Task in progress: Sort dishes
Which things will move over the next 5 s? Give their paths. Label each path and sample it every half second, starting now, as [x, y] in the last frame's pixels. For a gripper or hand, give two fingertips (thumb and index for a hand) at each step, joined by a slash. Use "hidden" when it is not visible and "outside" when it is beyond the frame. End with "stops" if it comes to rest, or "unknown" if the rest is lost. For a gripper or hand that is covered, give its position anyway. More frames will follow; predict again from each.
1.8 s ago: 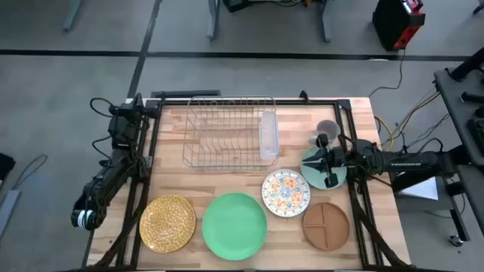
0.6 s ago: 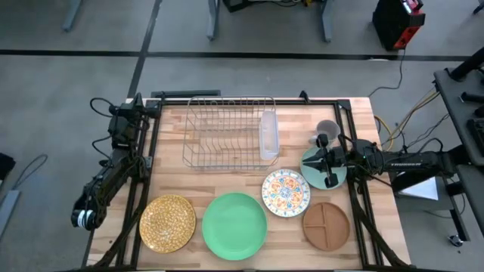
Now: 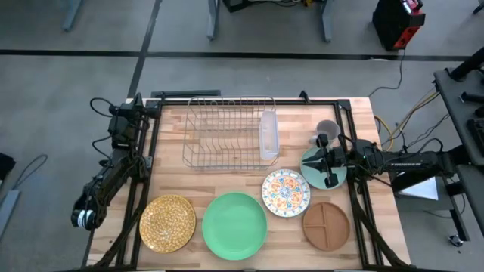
left gripper: [138, 93]/[140, 93] [138, 93]/[140, 93] [138, 93]/[140, 93] [132, 88]/[134, 88] [139, 89]/[142, 90] [126, 108]/[129, 110] [125, 104]/[127, 106] [135, 86]/[137, 88] [147, 78]/[149, 81] [169, 120]/[169, 123] [210, 166]/[209, 168]
right gripper: [302, 160]/[302, 164] [302, 160]/[302, 164] [302, 160]/[302, 164] [302, 159]/[302, 162] [302, 158]/[302, 161] [302, 157]/[302, 160] [302, 156]/[302, 159] [303, 152]/[303, 155] [303, 148]/[303, 151] stops

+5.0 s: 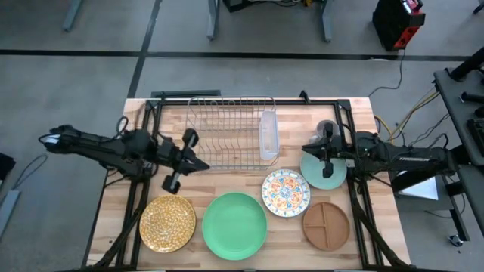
left gripper: [210, 166]/[209, 168] [211, 186]/[210, 188] [210, 206]/[209, 209] [207, 222]/[205, 225] [204, 229]/[202, 231] [203, 231]/[200, 232] [202, 232]/[199, 233] [202, 231]/[199, 232] [203, 230]/[200, 231] [206, 227]/[203, 228] [209, 220]/[207, 222]
right gripper: [302, 147]/[302, 150] [308, 153]/[308, 156] [293, 176]/[294, 179] [280, 194]/[281, 197] [268, 204]/[270, 208] [260, 208]/[263, 213] [256, 210]/[259, 215] [250, 212]/[254, 216] [246, 213]/[249, 216] [246, 211]/[248, 214] [250, 207]/[251, 209]

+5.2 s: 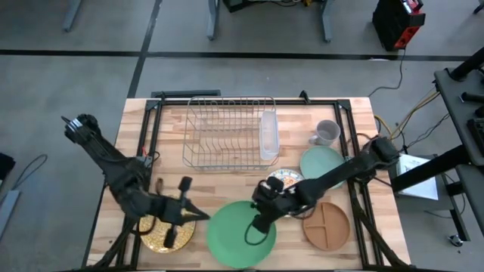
large green plate: [241, 234] [281, 251] [293, 230] [264, 178] [246, 132] [234, 112] [217, 107] [209, 112] [204, 114] [202, 117] [203, 122]
left gripper: [210, 217]/[209, 219] [197, 202]/[196, 205] [192, 190]/[191, 192] [191, 173]/[190, 175] [186, 154]/[186, 156] [174, 136]/[175, 138] [170, 130]/[172, 133] stops
right gripper: [251, 206]/[253, 208] [276, 213]/[278, 215] [275, 193]/[278, 194] [258, 152]/[260, 154] [248, 117]/[249, 119] [235, 106]/[236, 108] [216, 107]/[217, 110] [207, 113]/[208, 115] [203, 114]/[204, 116] [201, 115]/[203, 117] [201, 120]/[203, 122]

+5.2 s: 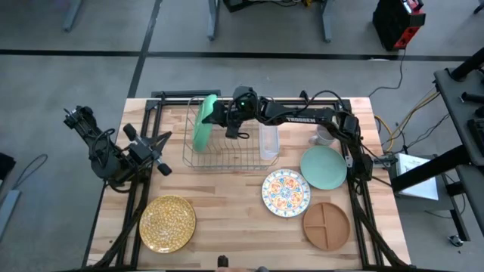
large green plate: [203, 123] [200, 130] [197, 129] [195, 129] stops
left gripper: [171, 131]/[172, 133] [171, 131]/[172, 133] [171, 131]/[172, 133] [171, 131]/[172, 133] [171, 131]/[172, 133] [174, 135]/[175, 138] [184, 150]/[185, 152] [192, 163]/[192, 166] [201, 178]/[201, 180] [197, 195]/[196, 198] [189, 211]/[186, 214]
right gripper: [201, 121]/[203, 123] [200, 119]/[201, 121] [199, 116]/[201, 120] [198, 113]/[201, 118] [197, 110]/[200, 117] [211, 83]/[211, 92] [241, 102]/[241, 109] [264, 125]/[263, 131] [272, 146]/[272, 151] [274, 164]/[275, 168] [276, 180]/[277, 183]
human hand: [216, 270]/[223, 268] [220, 270]/[222, 264] [221, 270]/[226, 261] [222, 269]/[229, 259] [223, 268]/[232, 257] [247, 270]/[257, 266] outside outside outside outside outside

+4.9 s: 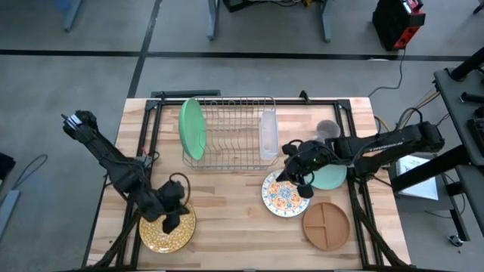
yellow patterned plate: [167, 224] [169, 224] [174, 225] [188, 226] [205, 225] [210, 222] [215, 219] [219, 217] [220, 217] [222, 215] [226, 212]
left gripper: [188, 210]/[186, 213] [190, 217]/[187, 219] [194, 222]/[191, 224] [205, 222]/[202, 225] [218, 218]/[216, 221] [212, 221]/[209, 223] [205, 223]/[203, 226] [201, 225]/[198, 228] [201, 226]/[198, 228] [203, 225]/[200, 227] [209, 221]/[206, 224]
right gripper: [275, 178]/[277, 181] [278, 186]/[279, 189] [280, 193]/[281, 196] [280, 194]/[280, 197] [277, 193]/[278, 196] [271, 197]/[272, 200] [266, 201]/[266, 204] [258, 204]/[259, 207] [245, 203]/[249, 206] stops

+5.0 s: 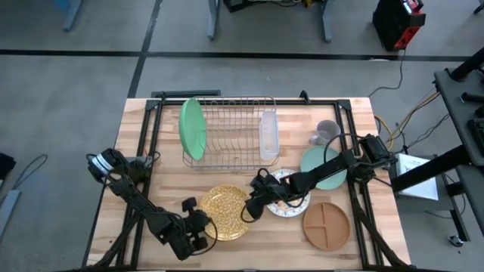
left gripper: [209, 221]/[206, 224] [212, 219]/[210, 223] [213, 218]/[210, 221] [211, 218]/[209, 221] [209, 219]/[207, 222] [209, 220]/[206, 223] [209, 220]/[206, 223] [209, 216]/[208, 220] [210, 212]/[209, 215] [206, 203]/[208, 207] [200, 196]/[203, 202]
right gripper: [244, 201]/[248, 203] [243, 201]/[247, 203] [240, 197]/[244, 200] [240, 196]/[244, 198] [241, 197]/[245, 199] [241, 198]/[244, 200] [241, 199]/[244, 201] [240, 197]/[243, 199] [239, 194]/[241, 196] [236, 194]/[238, 195] [233, 194]/[235, 196]

